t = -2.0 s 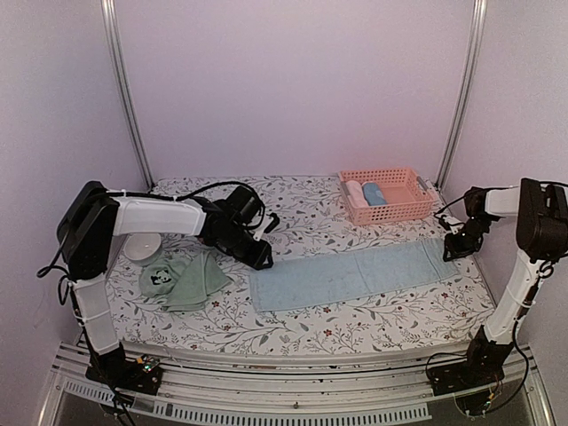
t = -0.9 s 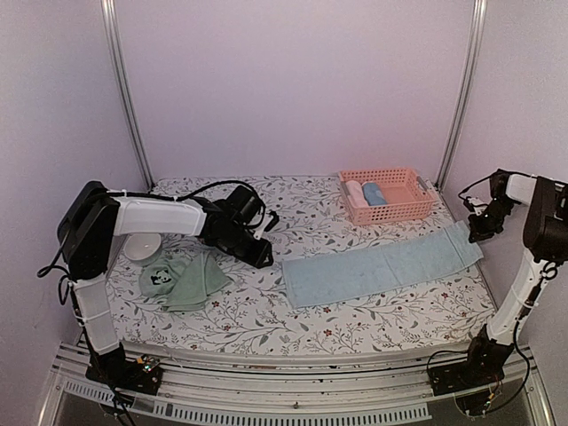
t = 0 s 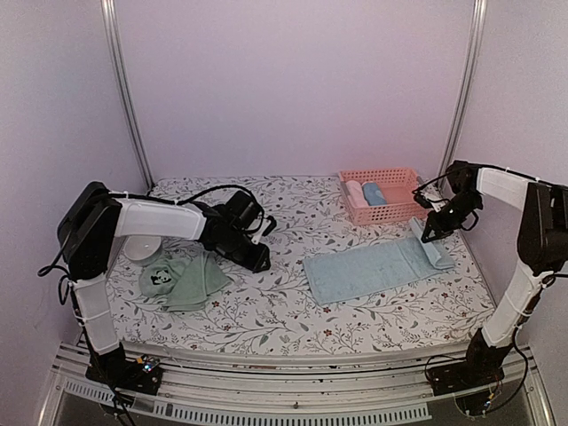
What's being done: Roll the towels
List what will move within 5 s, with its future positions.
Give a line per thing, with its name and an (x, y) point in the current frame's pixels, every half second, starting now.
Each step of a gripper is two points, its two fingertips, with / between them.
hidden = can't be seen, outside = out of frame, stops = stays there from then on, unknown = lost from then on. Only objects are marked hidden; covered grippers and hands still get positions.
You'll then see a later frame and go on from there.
light blue towel: (377, 268) (370, 269) (362, 270) (360, 271) (358, 271) (357, 271) (357, 272) (358, 272) (352, 272) (341, 272) (334, 272)
robot's left gripper: (260, 264)/(269, 268) (264, 270)/(271, 273) (277, 280)/(281, 282) (286, 285)/(290, 286) (291, 287)/(294, 287) (291, 287)/(293, 287) (285, 281)/(289, 281) (315, 247)/(319, 248) (312, 273)/(315, 274) (291, 238)/(295, 239) (297, 267)/(301, 268)
robot's right gripper: (424, 240)/(425, 239) (385, 250)/(386, 250) (351, 254)/(352, 254) (333, 265)/(334, 265) (327, 263)/(328, 263) (322, 269)/(324, 269) (326, 260)/(330, 260) (370, 242)/(374, 240) (391, 269)/(394, 268) (357, 282)/(358, 280) (365, 267)/(369, 264)

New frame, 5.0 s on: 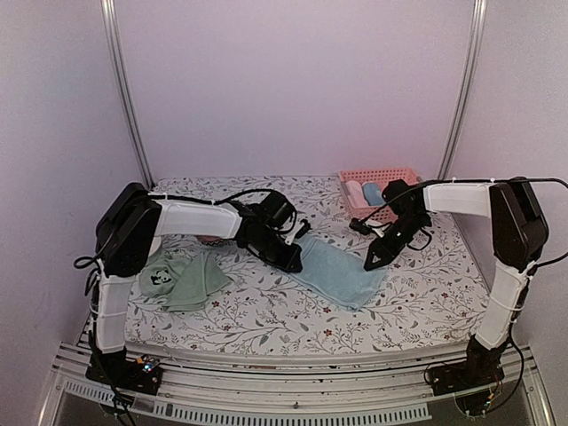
light blue towel: (334, 272) (335, 265) (331, 264) (330, 265) (328, 268) (328, 268) (326, 268) (315, 271) stops
robot's left gripper: (297, 268)/(300, 269) (302, 246)/(305, 247) (301, 254)/(304, 255) (328, 301)/(328, 301) (310, 304)/(310, 304) (317, 284)/(320, 287) (314, 305)/(315, 306) (301, 312)/(303, 313) (280, 258)/(298, 276) (267, 263)/(283, 281) (267, 276)/(280, 298)
robot's right gripper: (367, 268)/(370, 265) (361, 295)/(364, 291) (362, 268)/(364, 266) (358, 267)/(360, 265) (359, 271)/(361, 269) (342, 230)/(343, 229) (338, 247)/(341, 245) (326, 249)/(329, 247) (342, 210)/(349, 201) (348, 255)/(352, 236) (343, 308)/(341, 288)

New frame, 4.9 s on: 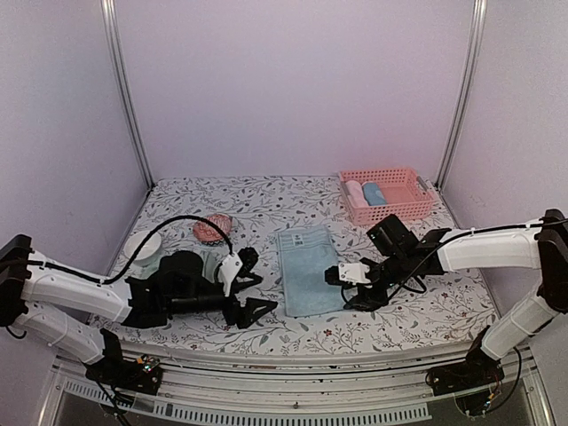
robot's left gripper: (261, 280)/(276, 304) (278, 282)/(289, 301) (276, 286)/(286, 307) (293, 302)/(300, 326) (316, 305)/(318, 322) (317, 314)/(318, 321) (315, 318)/(315, 319) (311, 319)/(312, 319) stops
robot's right gripper: (345, 307)/(344, 288) (337, 314)/(335, 296) (336, 311)/(335, 306) (335, 306)/(335, 305) (340, 315)/(339, 314) (340, 315)/(340, 314) (342, 320)/(342, 319) (339, 317)/(339, 317) (353, 293)/(353, 287) (336, 320)/(335, 311) (331, 319)/(329, 310)

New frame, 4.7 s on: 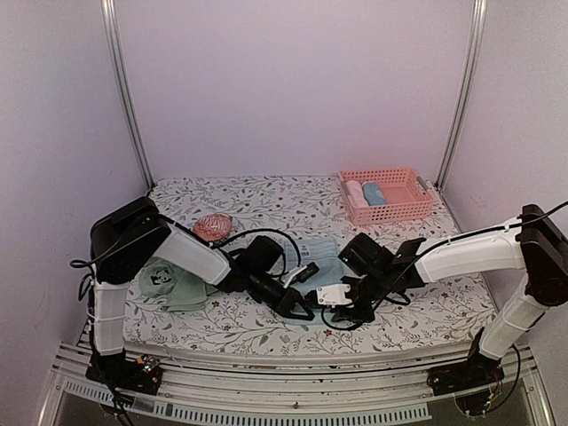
light blue towel: (315, 281) (315, 281) (315, 281) (313, 281) (314, 282) (317, 283) (319, 284) (319, 286) (322, 291) stops
robot's left gripper: (311, 317)/(311, 317) (310, 317)/(311, 317) (310, 317)/(311, 317) (298, 314)/(301, 316) (270, 322)/(276, 334) (308, 316)/(311, 332) (314, 321)/(315, 332) (315, 323)/(315, 324) stops
robot's right gripper: (333, 321)/(332, 312) (329, 322)/(327, 313) (329, 323)/(327, 314) (325, 326)/(323, 316) (329, 321)/(328, 318) (337, 322)/(336, 321) (337, 323)/(337, 322) (338, 324)/(337, 323) (340, 325)/(339, 324) (360, 292)/(358, 287) (350, 333)/(346, 319)

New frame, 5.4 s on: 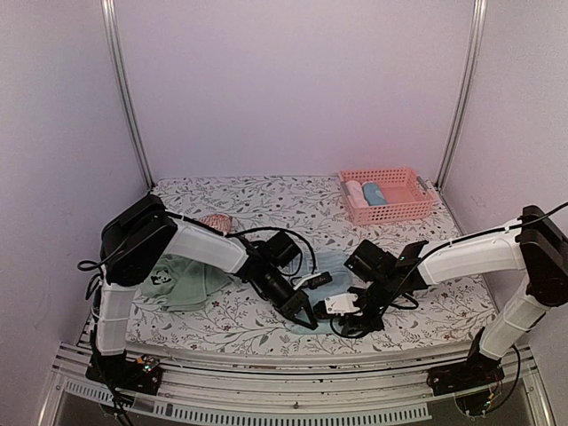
robot's left gripper: (314, 326)/(314, 326) (311, 322)/(312, 323) (291, 308)/(297, 313) (308, 309)/(312, 329) (314, 315)/(314, 327) (314, 319)/(314, 326) (315, 323)/(315, 326) (322, 317)/(322, 318) (321, 317)/(322, 318) (299, 306)/(304, 313) (293, 318)/(297, 333)
robot's right gripper: (343, 334)/(341, 326) (342, 325)/(341, 323) (342, 322)/(342, 322) (341, 321)/(341, 321) (341, 321)/(341, 321) (341, 322)/(341, 321) (348, 306)/(347, 303) (360, 319)/(357, 308) (343, 322)/(341, 308) (339, 318)/(338, 314) (341, 323)/(340, 322)

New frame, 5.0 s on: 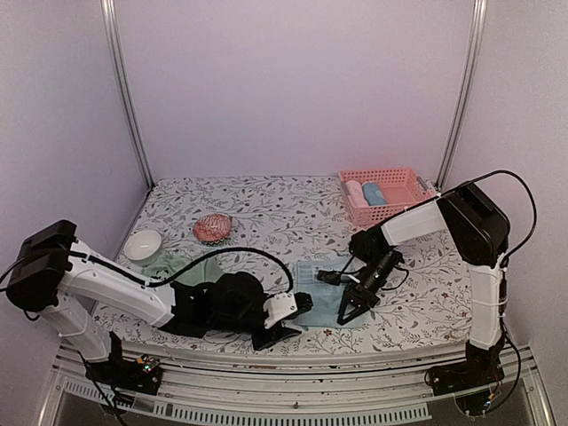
robot's left gripper: (296, 318)/(300, 333) (328, 318)/(329, 334) (331, 327)/(332, 329) (327, 330)/(327, 332) (330, 328)/(330, 330) (330, 319)/(331, 321) (331, 318)/(332, 319) (331, 318)/(332, 319) (306, 312)/(310, 318) (307, 325)/(311, 341) (325, 313)/(326, 329)
robot's right gripper: (341, 324)/(341, 323) (345, 330)/(344, 330) (346, 329)/(346, 329) (349, 297)/(350, 296) (343, 287)/(345, 285) (374, 248)/(374, 241) (365, 315)/(362, 299) (350, 325)/(348, 312) (343, 321)/(342, 317) stops

